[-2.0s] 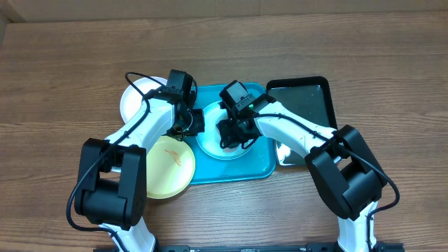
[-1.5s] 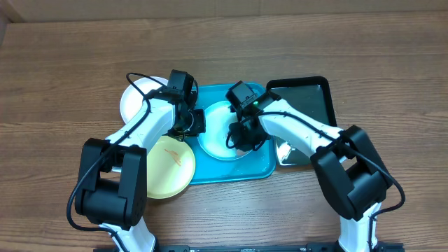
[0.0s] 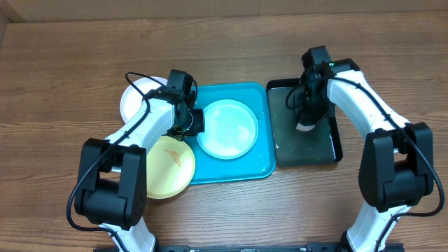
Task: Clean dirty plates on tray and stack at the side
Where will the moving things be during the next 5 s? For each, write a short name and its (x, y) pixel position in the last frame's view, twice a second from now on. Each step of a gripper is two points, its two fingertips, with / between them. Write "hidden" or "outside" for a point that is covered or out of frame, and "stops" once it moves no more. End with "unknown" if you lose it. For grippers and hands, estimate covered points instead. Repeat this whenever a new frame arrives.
light blue plate: (227, 129) (227, 129) (227, 129) (227, 115) (228, 97) (235, 83) (268, 85) (292, 79) (303, 58) (318, 50) (311, 58)
left gripper: (203, 122)/(199, 123) (203, 122)/(199, 123) (203, 122)/(199, 123) (203, 108)/(199, 109) (203, 90)/(199, 92) (211, 77)/(206, 78) (248, 78)/(243, 80) (274, 73)/(270, 76) (282, 57)/(278, 60) (297, 53)/(292, 55) (293, 60)/(288, 62)
right gripper: (300, 119)/(313, 121) (299, 125)/(317, 127) (379, 104)/(399, 112) (405, 104)/(424, 114) (416, 110)/(434, 119) (425, 114)/(442, 124) stops

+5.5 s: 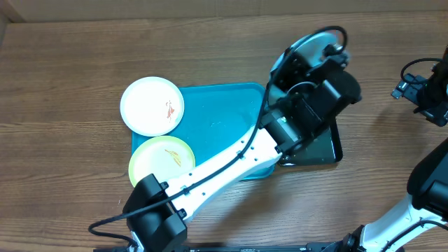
light blue plate: (304, 65) (252, 81) (189, 78) (152, 91) (122, 107) (91, 123) (85, 127) stops
white plate: (152, 106) (152, 106) (152, 106) (152, 106) (152, 106) (152, 106) (152, 106) (152, 106) (152, 106) (158, 102) (201, 115)
left gripper: (288, 68)/(283, 70) (228, 81)/(223, 84) (160, 85)/(156, 88) (129, 95)/(124, 98) (106, 106)/(100, 110) (84, 117)/(77, 122) (101, 108)/(96, 112) (123, 99)/(119, 103) (127, 104)/(123, 108) (136, 105)/(131, 109) (178, 113)/(173, 116)

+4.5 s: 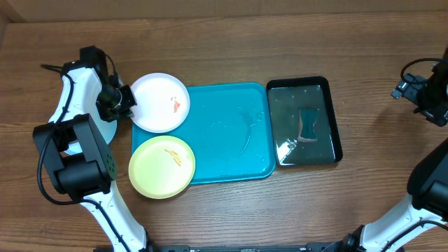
white plate: (158, 102) (201, 115) (228, 124) (227, 124) (227, 124) (226, 121) (225, 119) (222, 119) stops
left gripper: (136, 105)/(131, 109) (178, 113)/(173, 116) (206, 117)/(201, 120) (208, 114)/(202, 118) (206, 115)/(201, 118) (206, 114)/(200, 117) (205, 114)/(200, 117) (203, 113)/(197, 116) (200, 113)/(194, 116) stops
right gripper: (425, 114)/(442, 124) (425, 114)/(442, 124) (425, 114)/(442, 124) (425, 114)/(442, 124) (425, 114)/(442, 124) (425, 114)/(442, 124) (425, 114)/(442, 124) (419, 114)/(436, 123) (390, 117)/(408, 122) (340, 123)/(362, 122) (301, 125)/(321, 126)

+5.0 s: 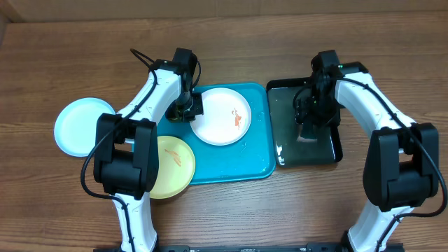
right gripper: (301, 125)/(321, 126) (301, 127)/(317, 129) (302, 127)/(316, 129) (302, 129)/(316, 130) (302, 130)/(316, 131) (303, 130)/(316, 131) (304, 126)/(318, 128) (303, 125)/(316, 126) (298, 126)/(311, 127) (295, 125)/(309, 125) (294, 118)/(308, 119)

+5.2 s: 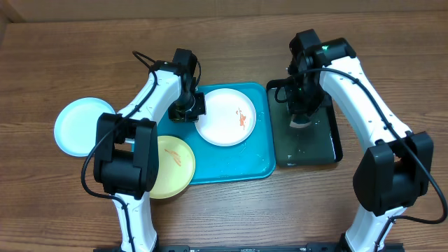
green and pink sponge: (300, 116) (299, 126) (249, 88) (231, 106) (224, 115) (222, 118) (221, 119) (221, 120) (220, 120) (227, 122) (233, 122)
right gripper: (293, 115)/(307, 115) (293, 125)/(307, 125) (250, 81)/(253, 95) (230, 100)/(233, 114) (223, 108)/(226, 122) (221, 111)/(224, 125) (220, 113)/(223, 126) (219, 114)/(222, 127) (218, 115)/(222, 128) (223, 117)/(229, 129) (230, 116)/(237, 128)

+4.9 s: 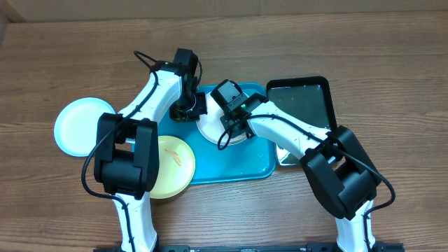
green and pink sponge: (231, 122) (242, 118) (238, 108) (234, 98) (228, 91) (227, 105) (229, 106) (230, 94) (266, 93) (299, 118) (305, 137)
right gripper: (227, 117)/(234, 129) (238, 113)/(246, 124) (234, 103)/(242, 115) (231, 93)/(238, 106) (227, 85)/(233, 99) (228, 99)/(231, 114) (229, 101)/(232, 115) (231, 90)/(234, 104) (267, 88)/(269, 102) (296, 117)/(304, 121) (298, 137)/(311, 135)

